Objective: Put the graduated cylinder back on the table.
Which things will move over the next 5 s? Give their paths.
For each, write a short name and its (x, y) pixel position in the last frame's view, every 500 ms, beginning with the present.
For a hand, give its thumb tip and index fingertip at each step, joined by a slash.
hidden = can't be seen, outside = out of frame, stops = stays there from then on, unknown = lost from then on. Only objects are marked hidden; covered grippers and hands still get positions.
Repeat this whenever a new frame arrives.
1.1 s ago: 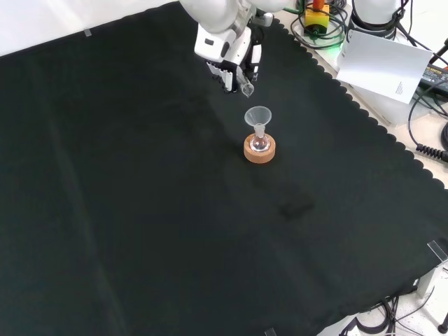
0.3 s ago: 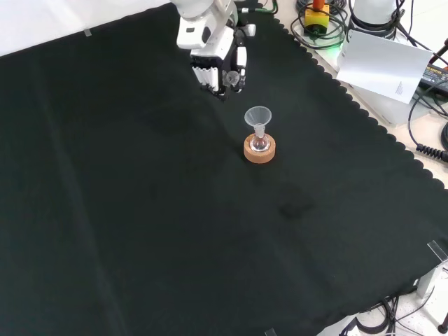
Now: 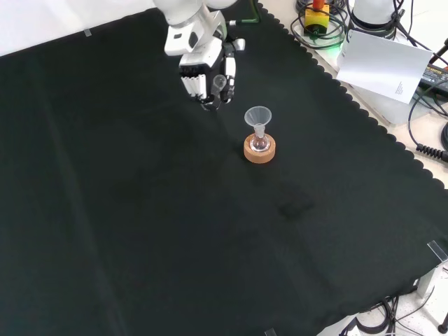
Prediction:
clear graduated cylinder: (214, 93) (197, 111) (185, 127) (179, 133) (177, 135) (175, 138) (173, 139) stops
robot hand: (225, 100)/(209, 101) (208, 118)/(190, 119) (196, 133)/(177, 134) (191, 140)/(170, 141) (188, 142)/(168, 145) (186, 145)/(166, 148) (185, 144)/(163, 150) (186, 142)/(159, 152) (185, 127)/(153, 138) (182, 105)/(145, 112) (179, 83)/(137, 86)

